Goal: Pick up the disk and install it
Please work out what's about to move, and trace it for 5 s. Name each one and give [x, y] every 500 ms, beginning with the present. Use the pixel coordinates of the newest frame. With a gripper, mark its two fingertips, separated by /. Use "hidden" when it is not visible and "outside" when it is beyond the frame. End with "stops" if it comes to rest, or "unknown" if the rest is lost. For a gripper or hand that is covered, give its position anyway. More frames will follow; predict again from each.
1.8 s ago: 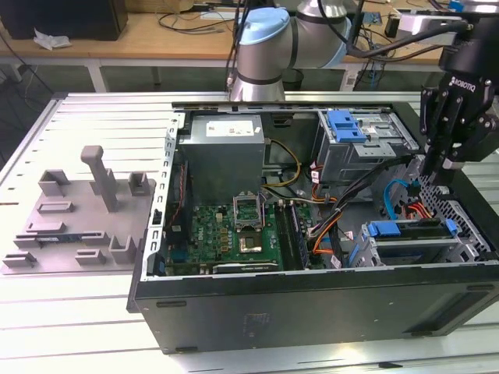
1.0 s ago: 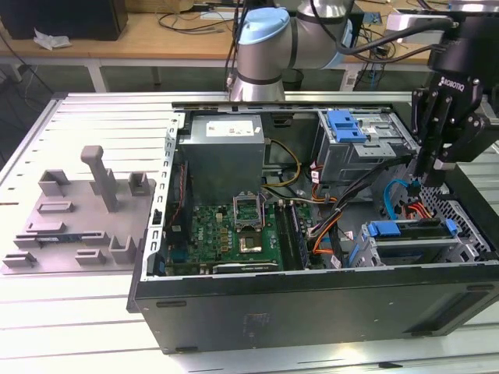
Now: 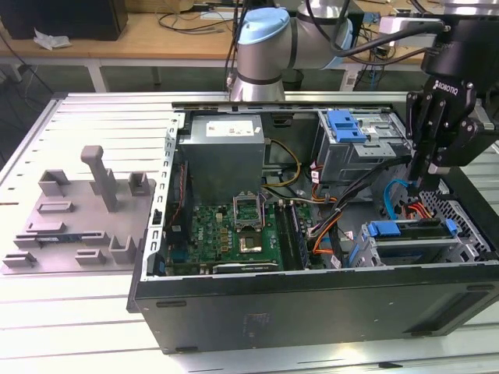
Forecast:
gripper: [415, 181]/[424, 190] [414, 183]/[423, 192] [412, 185]/[421, 194] [411, 186]/[419, 195] [412, 190]/[415, 193] [412, 191]/[414, 194] [412, 191]/[414, 194] [412, 191]/[415, 194] [412, 193]/[415, 197] stops

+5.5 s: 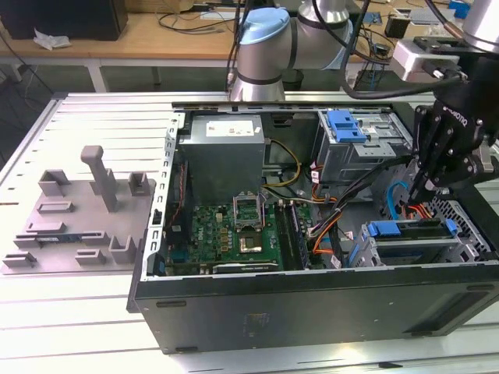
gripper: [417, 197]/[419, 200] [420, 202]/[422, 206] [423, 205]/[425, 209] [424, 207]/[426, 212] [424, 207]/[426, 212] [424, 208]/[426, 212] [424, 209]/[426, 214] stops

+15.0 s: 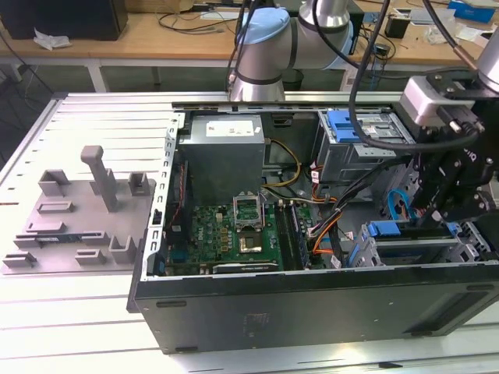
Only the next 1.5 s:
gripper: [415, 209]/[425, 226] [416, 202]/[425, 219] [410, 193]/[418, 209] [406, 195]/[406, 196]

